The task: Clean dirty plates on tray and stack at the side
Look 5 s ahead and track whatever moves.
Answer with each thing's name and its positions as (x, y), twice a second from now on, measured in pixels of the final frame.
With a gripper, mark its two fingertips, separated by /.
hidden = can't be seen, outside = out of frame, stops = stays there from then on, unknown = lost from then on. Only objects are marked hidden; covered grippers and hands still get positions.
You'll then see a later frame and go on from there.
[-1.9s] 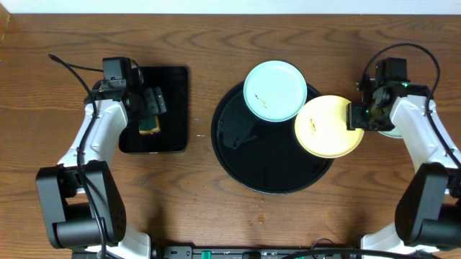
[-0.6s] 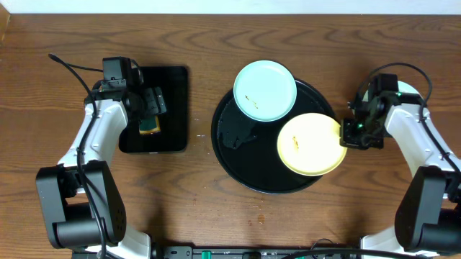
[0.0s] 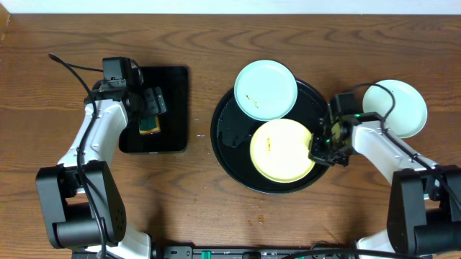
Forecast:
green and yellow sponge: (148, 121) (148, 121) (148, 121) (149, 120) (160, 113) (164, 111) (166, 111) stops
robot's left gripper: (135, 111)/(162, 103) (135, 110)/(162, 103) (141, 119)/(168, 113) (141, 120)/(162, 115) (156, 119)/(178, 113) (147, 112)/(175, 104) (159, 112)/(182, 107) (150, 120)/(172, 116) (152, 121)/(172, 118) (153, 121)/(172, 118) (154, 100)/(174, 99)
robot's right gripper: (313, 159)/(314, 159) (304, 144)/(313, 145) (304, 150)/(307, 150) stops

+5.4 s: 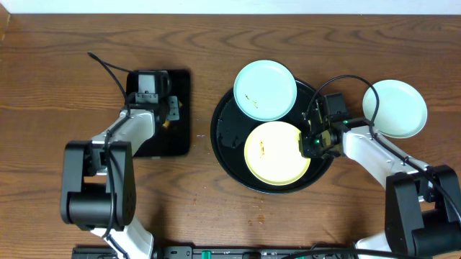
green and yellow sponge: (167, 114) (168, 121) (167, 126) (166, 130) (165, 136) (166, 151) (166, 153) (166, 153) (166, 153) (166, 151) (166, 149)
black rectangular tray: (157, 113) (158, 121) (159, 127) (159, 129) (159, 132) (158, 136) stops
robot's left gripper: (160, 110)/(172, 109) (153, 112)/(174, 108) (155, 124)/(179, 121) (160, 137)/(176, 135) (167, 149)/(171, 148) (159, 168)/(174, 165) (155, 148)/(176, 145) (164, 152)/(167, 151) (154, 146)/(178, 143) (154, 139)/(179, 136) (158, 149)/(172, 147)

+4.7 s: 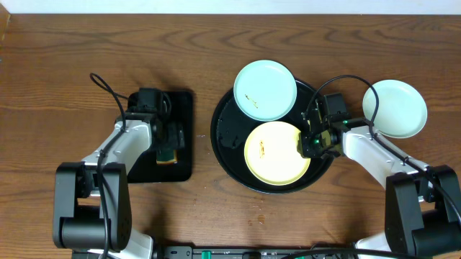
green and yellow sponge: (166, 150) (166, 147) (164, 137) (162, 127) (164, 117) (206, 115) (236, 126) (256, 137) (257, 138) (258, 139) (262, 140)
robot's left gripper: (152, 147)/(179, 143) (165, 145)/(166, 145) (157, 121)/(159, 120) (158, 124)/(160, 123) (160, 118)/(162, 118) (203, 113)/(204, 113) (255, 133)/(256, 134) (255, 135)/(256, 135) (254, 134)/(256, 134) (256, 134)/(258, 135) (255, 140)/(256, 140)

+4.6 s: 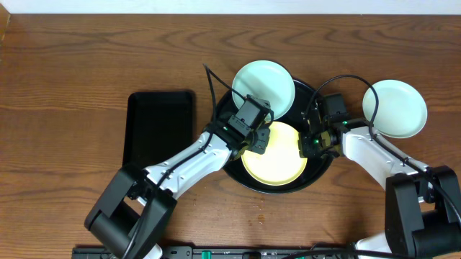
green and yellow sponge: (259, 139) (263, 140) (266, 141) (272, 147) (261, 148) (268, 152) (268, 144) (265, 134) (275, 144) (272, 142) (232, 134)
robot's left gripper: (258, 135)/(260, 135) (256, 140)/(257, 141) (265, 141)/(267, 141) (273, 148)/(275, 149) (260, 146)/(261, 147) (266, 152)/(267, 152) (269, 131)/(271, 132) (264, 133)/(266, 134) (276, 148)/(277, 149) (275, 142)/(277, 143) (243, 128)/(244, 129)

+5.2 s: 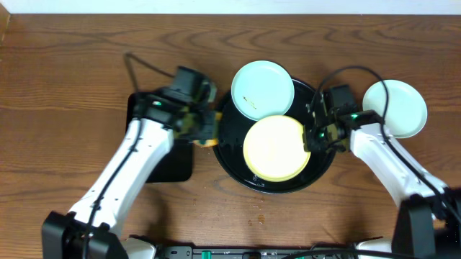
yellow plate: (277, 148) (278, 136) (278, 124) (281, 123) (285, 135) (282, 139) (274, 147) (275, 152) (276, 156) stops
green and yellow sponge: (207, 129) (188, 135) (170, 142) (161, 148) (165, 153) (164, 154) (164, 153) (165, 153) (166, 148) (169, 143) (169, 143)
robot's left gripper: (205, 129)/(207, 129) (160, 133)/(162, 133) (159, 142)/(161, 141) (155, 139)/(157, 139) (144, 149)/(172, 144) (147, 144)/(173, 139) (150, 145)/(175, 141) (155, 152)/(176, 148) (165, 150)/(167, 150) (145, 130)/(174, 126) (153, 137)/(180, 133)
robot's right gripper: (308, 141)/(308, 141) (325, 122)/(325, 122) (311, 113)/(311, 113) (305, 118)/(305, 118) (314, 124)/(314, 124) (309, 131)/(309, 131) (305, 139)/(305, 139) (305, 142)/(311, 142) (301, 147)/(311, 147) (297, 147)/(314, 146) (297, 149)/(315, 148)

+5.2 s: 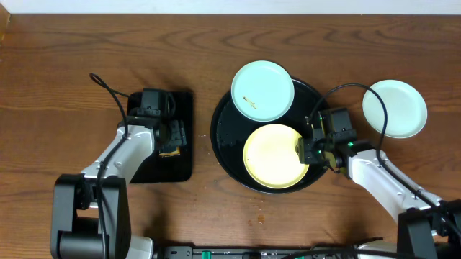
green and yellow sponge: (169, 143) (169, 142) (151, 99) (153, 99) (158, 99) (162, 116) (165, 134) (166, 143) (165, 139) (164, 135) (173, 123)
robot's left gripper: (155, 139)/(180, 136) (165, 139)/(166, 139) (150, 105)/(152, 104) (155, 107)/(156, 106) (154, 102)/(156, 102) (155, 115)/(160, 115) (150, 147)/(177, 142) (153, 144)/(175, 141) (159, 142)/(169, 140) (155, 129)/(164, 128) (157, 128)/(165, 127)

